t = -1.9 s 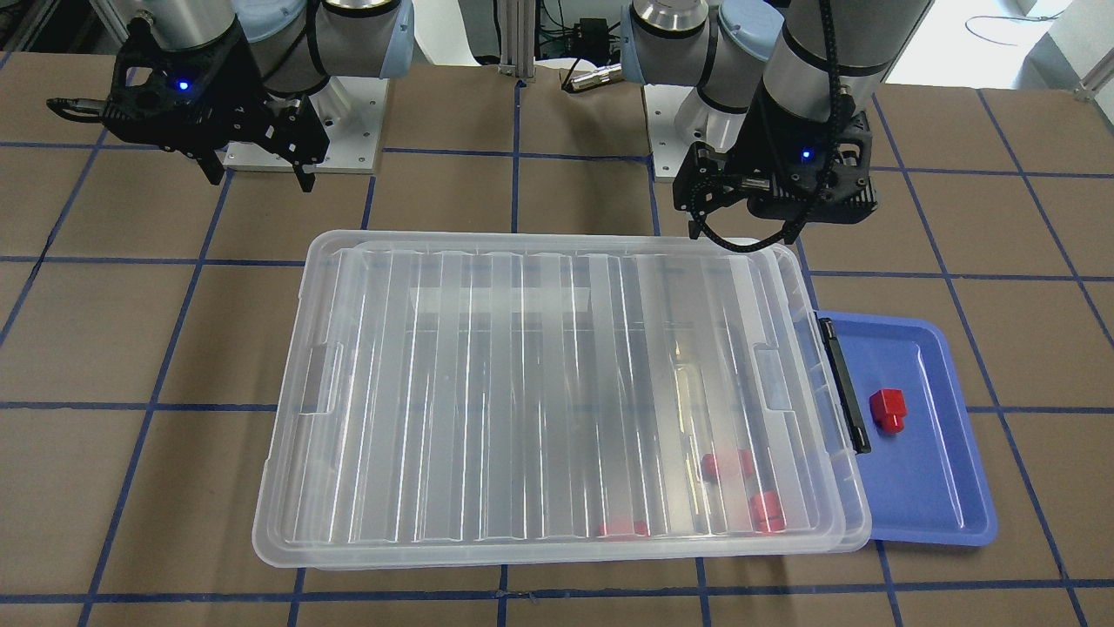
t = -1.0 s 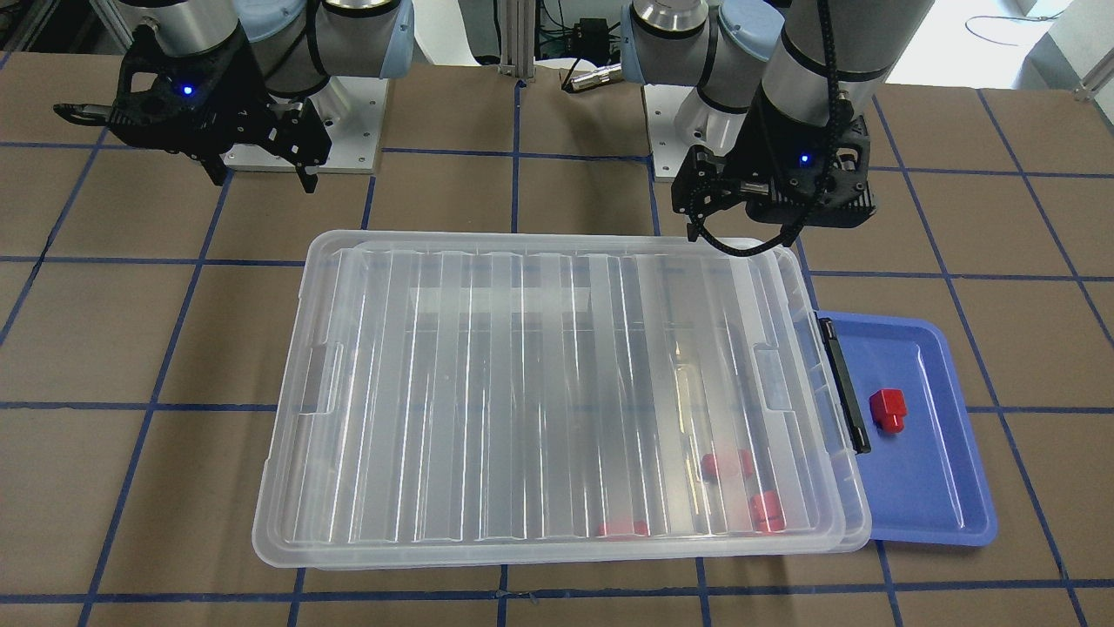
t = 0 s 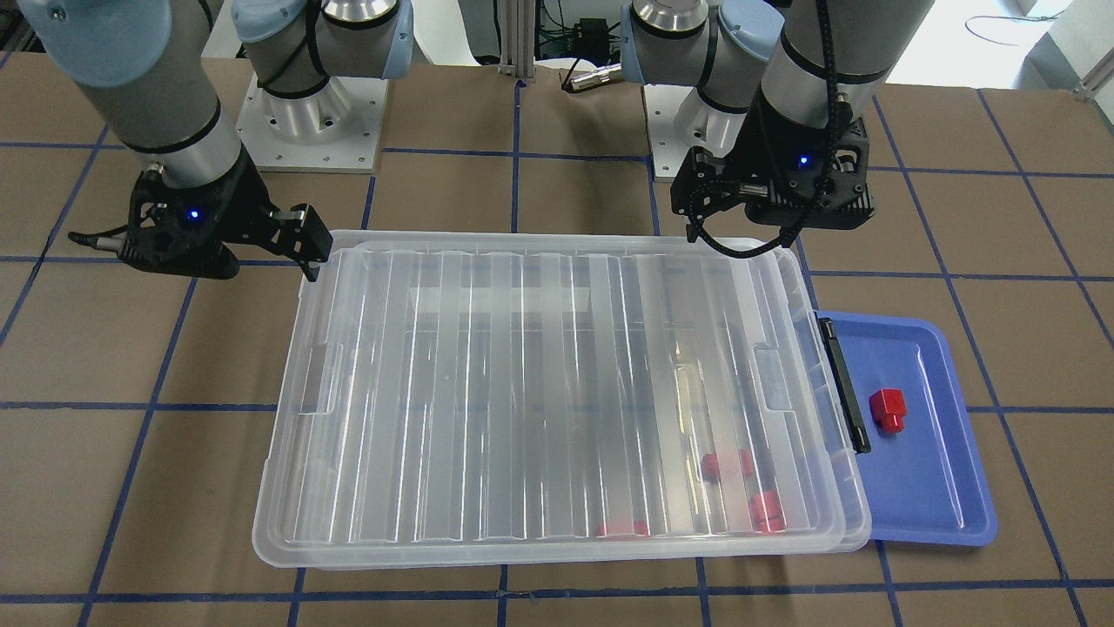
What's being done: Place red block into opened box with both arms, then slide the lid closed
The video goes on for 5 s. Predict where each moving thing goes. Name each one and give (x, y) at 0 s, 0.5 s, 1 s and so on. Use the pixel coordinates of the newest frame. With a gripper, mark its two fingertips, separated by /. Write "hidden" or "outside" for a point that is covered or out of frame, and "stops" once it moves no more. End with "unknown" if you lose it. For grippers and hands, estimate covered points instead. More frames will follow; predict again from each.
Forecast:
clear plastic lid: (557, 395) (557, 395) (557, 395) (557, 395) (521, 396) (483, 396) (446, 397) (417, 397) (392, 397) (376, 397) (364, 397)
robot's left gripper: (778, 242)/(694, 237) (777, 243)/(692, 238) (778, 243)/(693, 238) (778, 242)/(693, 238) (785, 244)/(700, 240) (845, 254)/(761, 251) (933, 281)/(852, 273) (991, 326)/(917, 311) (977, 385)/(908, 370) (941, 399)/(880, 386) (927, 403)/(871, 391)
robot's right gripper: (312, 272)/(233, 264) (312, 326)/(233, 318) (315, 342)/(238, 334) (315, 353)/(239, 344) (297, 355)/(220, 345) (244, 359)/(169, 343) (207, 359)/(132, 341) (174, 359)/(96, 343) (148, 360)/(67, 344) (125, 359)/(41, 344) (111, 359)/(26, 345)

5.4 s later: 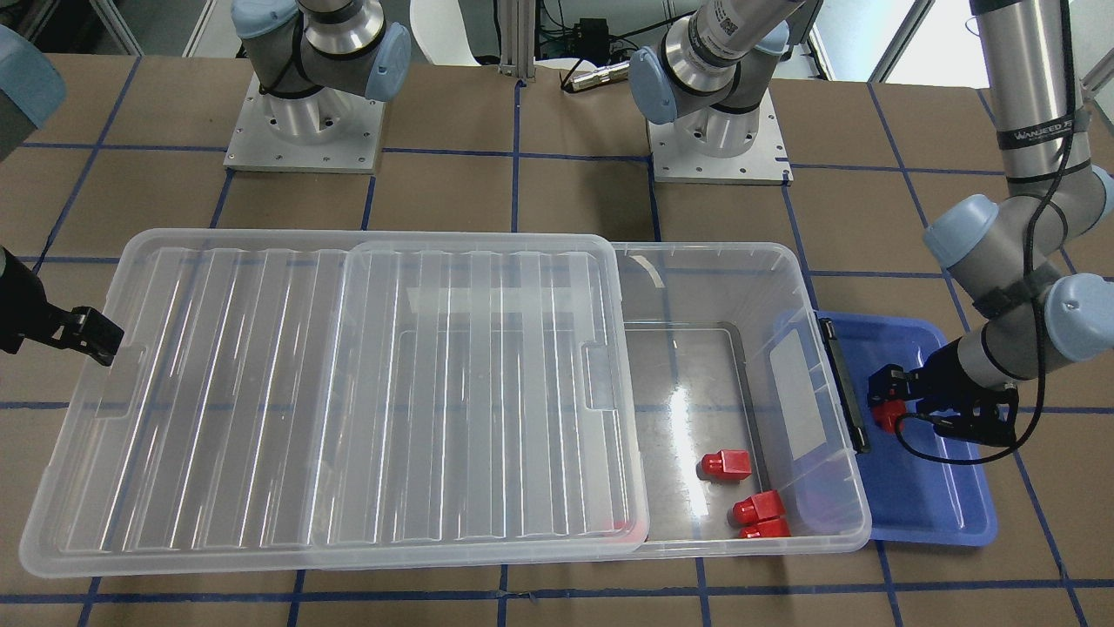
red block: (888, 409) (914, 390) (941, 371) (903, 354) (805, 338) (745, 343) (721, 358) (707, 366) (700, 370) stops
robot's left gripper: (919, 408)/(869, 399) (907, 407)/(885, 403) (945, 379)/(921, 375) (939, 343)/(911, 336) (819, 329)/(790, 324) (753, 339)/(726, 335) (729, 350)/(704, 348) (714, 361)/(691, 360) (707, 368)/(685, 367) (717, 373)/(678, 372) (747, 359)/(682, 357)
robot's right gripper: (105, 356)/(19, 344) (84, 336)/outside (59, 297)/outside (61, 291)/outside (60, 293)/outside (59, 291)/outside (59, 288)/outside (56, 287)/outside stops

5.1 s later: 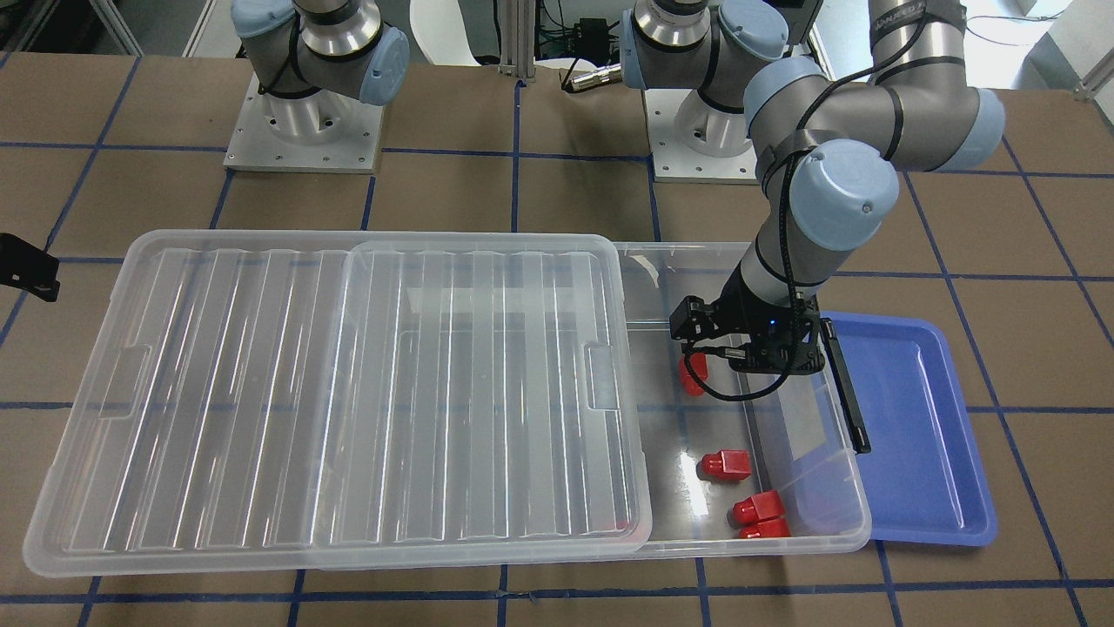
clear plastic lid: (355, 397) (355, 397) (355, 397) (355, 397) (367, 397) (384, 397) (408, 397) (460, 397) (512, 397) (548, 397) (560, 397)
robot's left gripper: (753, 351)/(686, 349) (790, 286)/(713, 282) (794, 250)/(711, 246) (811, 243)/(726, 240) (823, 244)/(736, 242) stops
robot's right gripper: (49, 290)/outside (39, 308)/outside (56, 329)/outside (77, 329)/outside (90, 333)/(11, 322) (114, 336)/(34, 327) (160, 339)/(80, 331) (209, 342)/(131, 332) (255, 342)/(179, 329) (281, 342)/(207, 328) (292, 342)/(218, 327)

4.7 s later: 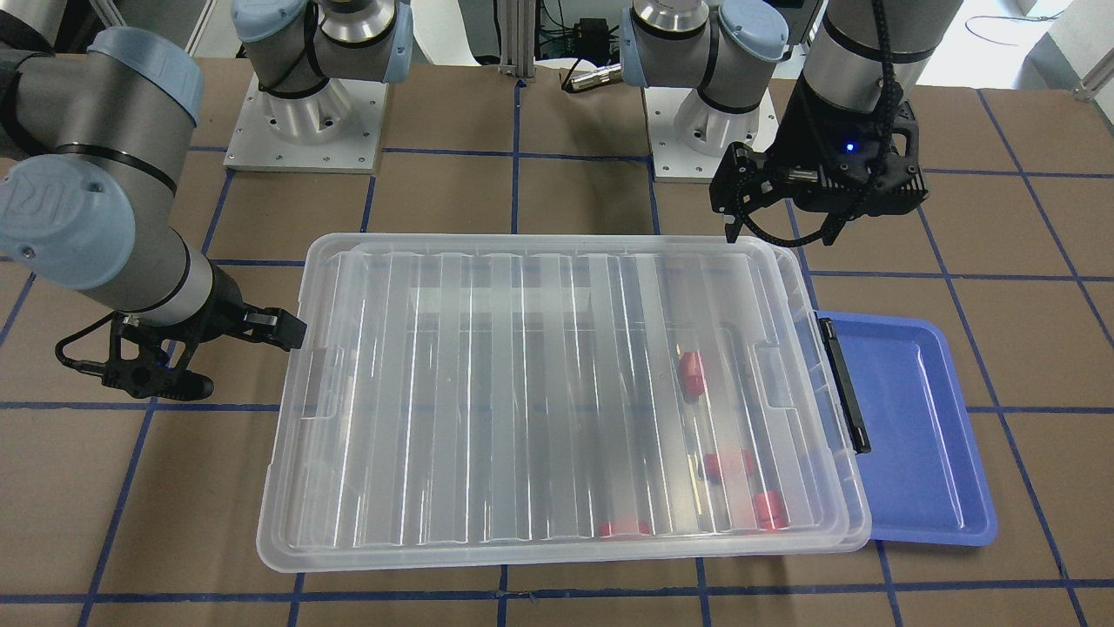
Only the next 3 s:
robot's right gripper: (288, 342)/(214, 328) (292, 341)/(218, 327) (273, 308)/(193, 294) (267, 260)/(183, 245) (305, 237)/(218, 228) stops

